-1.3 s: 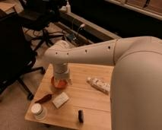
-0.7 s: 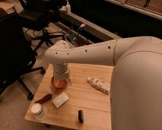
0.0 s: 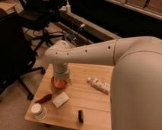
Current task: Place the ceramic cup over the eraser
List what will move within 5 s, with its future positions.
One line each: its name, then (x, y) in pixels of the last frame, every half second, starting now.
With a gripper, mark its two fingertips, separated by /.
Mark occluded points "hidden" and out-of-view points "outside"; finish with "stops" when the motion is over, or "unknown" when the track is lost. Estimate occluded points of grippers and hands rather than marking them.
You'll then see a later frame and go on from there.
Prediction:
white ceramic cup: (39, 112) (39, 112) (39, 112) (39, 112) (39, 112) (39, 112) (39, 112) (44, 114) (49, 115) (58, 107) (70, 104)
robot's right gripper: (57, 85)/(73, 83) (57, 85)/(73, 83) (52, 87)/(68, 84) (40, 101)/(57, 94) (27, 116)/(44, 103) (27, 114)/(43, 102) (28, 112)/(44, 102) (38, 110)/(45, 105) (45, 110)/(46, 110) (56, 100)/(57, 100) (70, 96)/(72, 96)

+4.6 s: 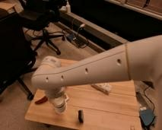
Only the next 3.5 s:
white ceramic cup: (60, 106) (73, 104) (77, 109) (80, 115) (80, 117) (82, 119) (83, 119) (84, 118)
robot's right gripper: (59, 98)/(60, 98) (72, 96)/(74, 96) (79, 100)/(81, 100) (80, 106)/(82, 106) (80, 108)/(81, 108) (77, 111)/(86, 110) (70, 113)/(89, 109) (72, 109)/(91, 106)

